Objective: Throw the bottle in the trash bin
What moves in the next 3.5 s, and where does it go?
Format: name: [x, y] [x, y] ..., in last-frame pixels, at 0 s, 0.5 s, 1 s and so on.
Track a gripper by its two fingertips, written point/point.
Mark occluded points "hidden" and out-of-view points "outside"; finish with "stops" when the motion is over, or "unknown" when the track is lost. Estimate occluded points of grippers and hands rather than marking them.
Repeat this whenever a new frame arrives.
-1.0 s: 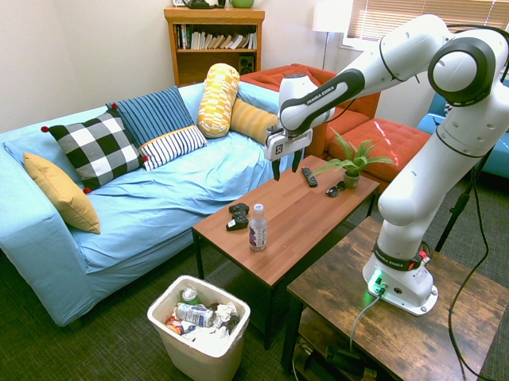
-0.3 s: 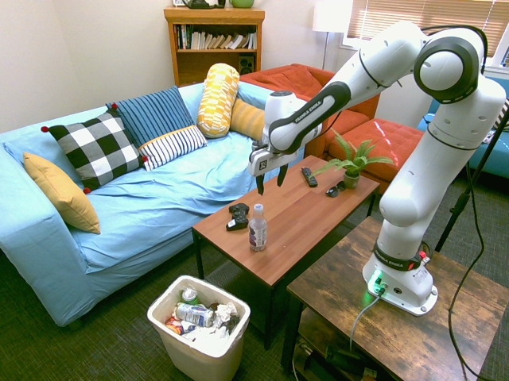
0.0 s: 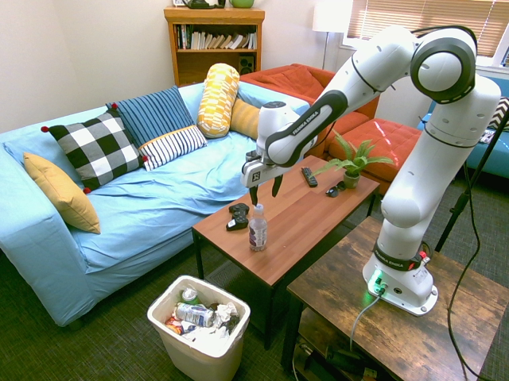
clear plastic bottle: [258, 229] [258, 229] [258, 229] [258, 229] [258, 229] [249, 228] [223, 226] [206, 224]
robot gripper: [254, 206]/[274, 196] [252, 214]/[272, 205] [247, 217]/[268, 207] [247, 219]/[267, 210] [251, 217]/[265, 211] [245, 214]/[254, 210] [219, 211]/[228, 207] [201, 210]/[211, 205]

